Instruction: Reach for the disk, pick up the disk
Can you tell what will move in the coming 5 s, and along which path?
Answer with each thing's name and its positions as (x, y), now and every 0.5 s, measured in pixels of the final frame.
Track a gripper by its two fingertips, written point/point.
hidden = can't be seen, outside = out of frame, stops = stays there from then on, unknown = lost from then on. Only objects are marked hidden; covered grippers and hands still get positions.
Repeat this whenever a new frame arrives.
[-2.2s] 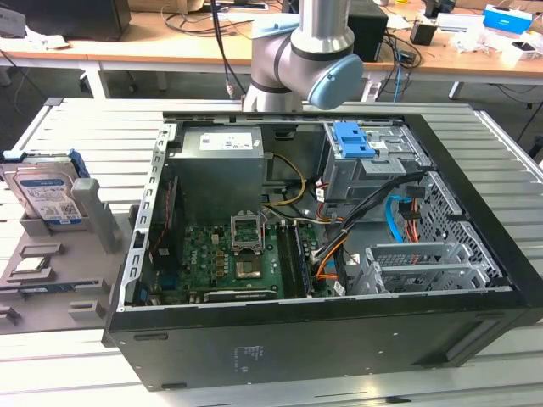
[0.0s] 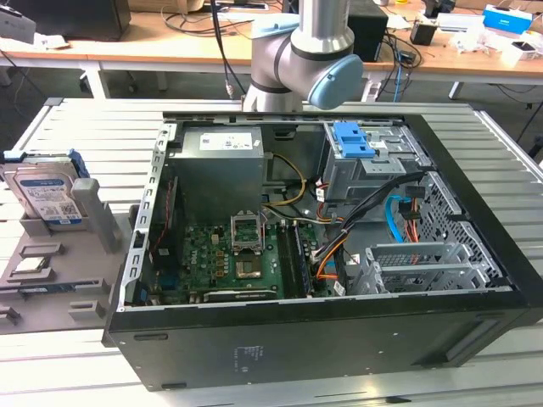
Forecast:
gripper: outside outside outside outside outside outside outside outside outside (3, 145)/outside (6, 141)/outside

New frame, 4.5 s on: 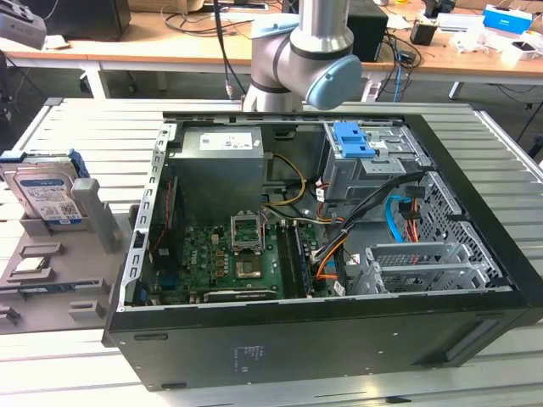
gripper: (3, 145)/outside (6, 141)/outside (9, 139)/outside (13, 141)/outside (17, 136)/(1, 157) (19, 137)/(3, 157) (21, 138)/(5, 159) (21, 140)/(6, 160) (22, 141)/(7, 161) (24, 143)/(8, 163) (26, 147)/(11, 167)

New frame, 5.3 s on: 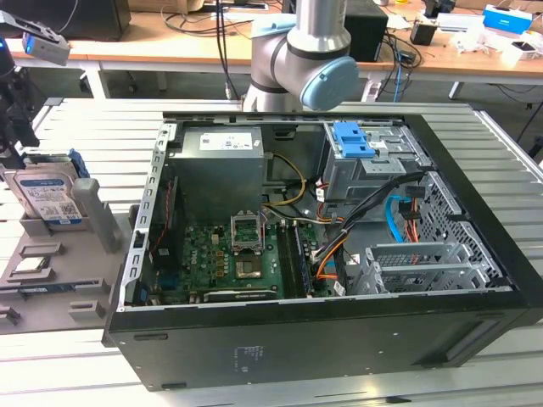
hard disk in blue caddy: (48, 193) (48, 193) (48, 193) (48, 193) (48, 193) (49, 193) (49, 191) (49, 190) (49, 189) (48, 185) (46, 182)
gripper: (27, 149)/(12, 170) (27, 153)/(13, 173) (27, 158)/(14, 178) (29, 166)/(17, 187) (30, 170)/(19, 191) (31, 171)/(20, 192) (30, 175)/(23, 189) stops

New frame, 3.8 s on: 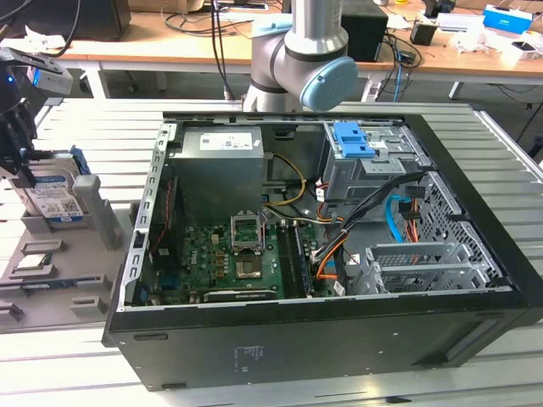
hard disk in blue caddy: (49, 190) (48, 186) (47, 183) (46, 180) (45, 176) (43, 172) (41, 167) (39, 161) (37, 154) (34, 148) (32, 141)
gripper: (30, 176)/(23, 188) (30, 176)/(23, 188) (30, 176)/(23, 188) (27, 172)/(20, 184) (21, 163)/(14, 175) (18, 158)/(11, 170) (16, 153)/(8, 166) (11, 145)/(3, 157) (7, 140)/outside (2, 131)/outside outside

